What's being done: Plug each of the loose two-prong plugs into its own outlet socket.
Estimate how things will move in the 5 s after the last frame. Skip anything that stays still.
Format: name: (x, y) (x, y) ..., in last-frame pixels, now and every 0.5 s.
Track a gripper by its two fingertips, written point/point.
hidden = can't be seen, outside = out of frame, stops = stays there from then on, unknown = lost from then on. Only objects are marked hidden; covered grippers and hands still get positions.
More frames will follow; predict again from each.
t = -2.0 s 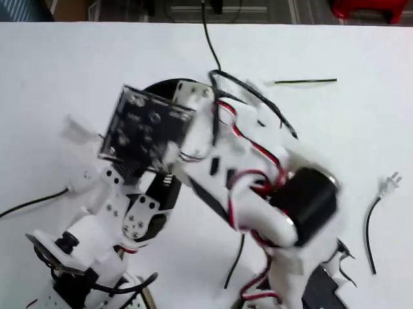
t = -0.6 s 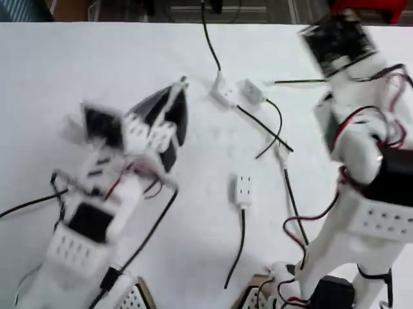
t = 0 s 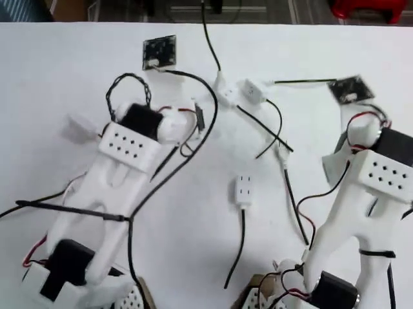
white outlet socket with black cord: (243, 192) (243, 192) (243, 192) (243, 190) (214, 166) (195, 151) stops
white two-prong plug with black cord: (185, 133) (181, 136) (146, 126) (132, 122) (132, 122) (148, 127) (176, 134) (192, 137) (201, 137) (204, 125) (203, 115)
left gripper: (178, 129)/(190, 133) (172, 133)/(185, 135) (136, 127)/(148, 125) (121, 125)/(133, 120) (121, 125)/(133, 120) (138, 128)/(150, 124) (166, 134)/(178, 131) (182, 137)/(194, 134) (190, 138)/(202, 135) (194, 128)/(205, 124) (194, 120)/(206, 115)
right gripper: (329, 171)/(344, 170) (297, 187)/(318, 184) (250, 186)/(276, 181) (231, 185)/(256, 181) (205, 162)/(226, 160) (223, 131)/(243, 133) (281, 106)/(301, 113) (301, 114)/(318, 123) (295, 144)/(307, 154) (292, 156)/(303, 167) (292, 156)/(303, 167)

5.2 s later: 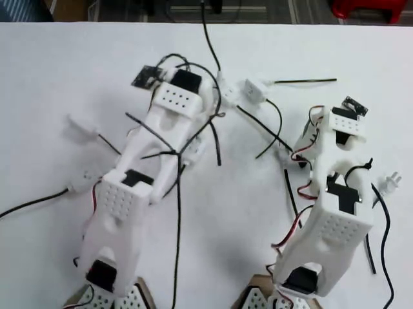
white outlet socket with black cord: (194, 151) (193, 150) (192, 148) (187, 149) (182, 151) (181, 151) (197, 145) (206, 127) (230, 109) (237, 111) (237, 111)
white two-prong plug with black cord: (203, 115) (206, 119) (209, 124) (215, 113) (191, 140) (187, 144) (202, 139) hidden (241, 106) (252, 122) (252, 122)
left gripper: (194, 119)/(206, 115) (196, 125)/(208, 124) (198, 130)/(210, 133) (197, 129)/(214, 136) (176, 143)/(207, 166) (176, 144)/(198, 164) (191, 136)/(206, 150) (200, 122)/(214, 134) (221, 100)/(244, 109) (216, 90)/(273, 111) (149, 100)/(204, 100)

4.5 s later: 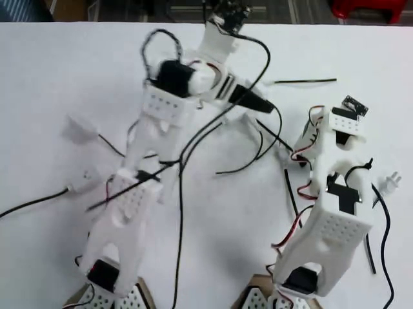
white outlet socket with black cord: (83, 128) (83, 128) (83, 128) (80, 131) (81, 133) (97, 126) (159, 172) (166, 185) (161, 193) (156, 196) (153, 195)
left gripper: (216, 90)/(273, 111) (149, 100)/(204, 100) (82, 109)/(134, 89) (58, 120)/(97, 103) (68, 128)/(89, 128) (90, 120)/(108, 135) (151, 165)/(166, 180) (159, 181)/(176, 198) (148, 171)/(182, 201) (122, 155)/(168, 186) (104, 168)/(149, 195)

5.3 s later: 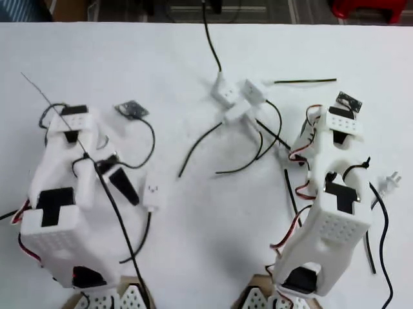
white outlet socket with black cord: (153, 194) (173, 205) (193, 215) (208, 223) (208, 223) (208, 223) (208, 223) (208, 222) (215, 217) (216, 197) (192, 168)
left gripper: (94, 177)/(137, 205) (141, 184)/(175, 222) (188, 191)/(214, 240) (220, 194)/(241, 249) (193, 181)/(223, 227) (166, 167)/(206, 205) (161, 149)/(191, 182) (178, 175)/(189, 209) (192, 206)/(196, 232) (191, 194)/(195, 214) (150, 162)/(155, 178)

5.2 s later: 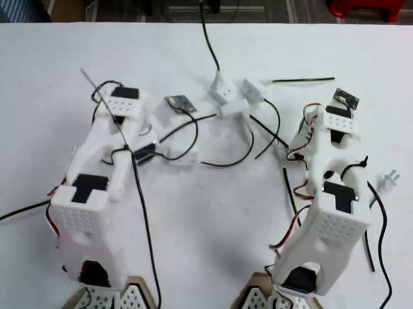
white outlet socket with black cord: (182, 156) (182, 176) (182, 176) (179, 179) (176, 182) (166, 174) (160, 174) (154, 175) (148, 176) stops
left gripper: (134, 149)/(139, 164) (123, 160)/(156, 190) (150, 162)/(181, 204) (162, 167)/(186, 205) (174, 171)/(192, 207) (176, 165)/(185, 186) (163, 168)/(177, 181) (151, 170)/(168, 175) (138, 172)/(160, 170) (128, 169)/(181, 160) (141, 169)/(197, 165)

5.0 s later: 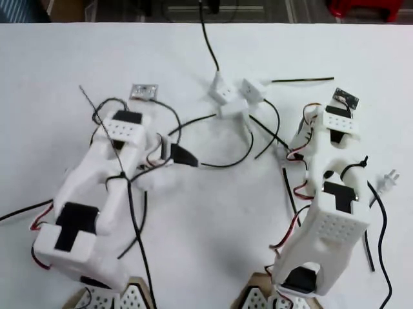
white outlet socket with black cord: (147, 174) (148, 175) (148, 176) (149, 176) (148, 177) (147, 179) (146, 181) (145, 175) (149, 171) (153, 177) (155, 181)
left gripper: (141, 169)/(197, 165) (127, 173)/(180, 165) (119, 173)/(174, 166) (111, 175)/(165, 167) (114, 175)/(161, 170) (123, 174)/(161, 175) (133, 173)/(161, 180) (132, 166)/(168, 176) (128, 163)/(175, 169) (127, 168)/(167, 174) (130, 172)/(166, 182)

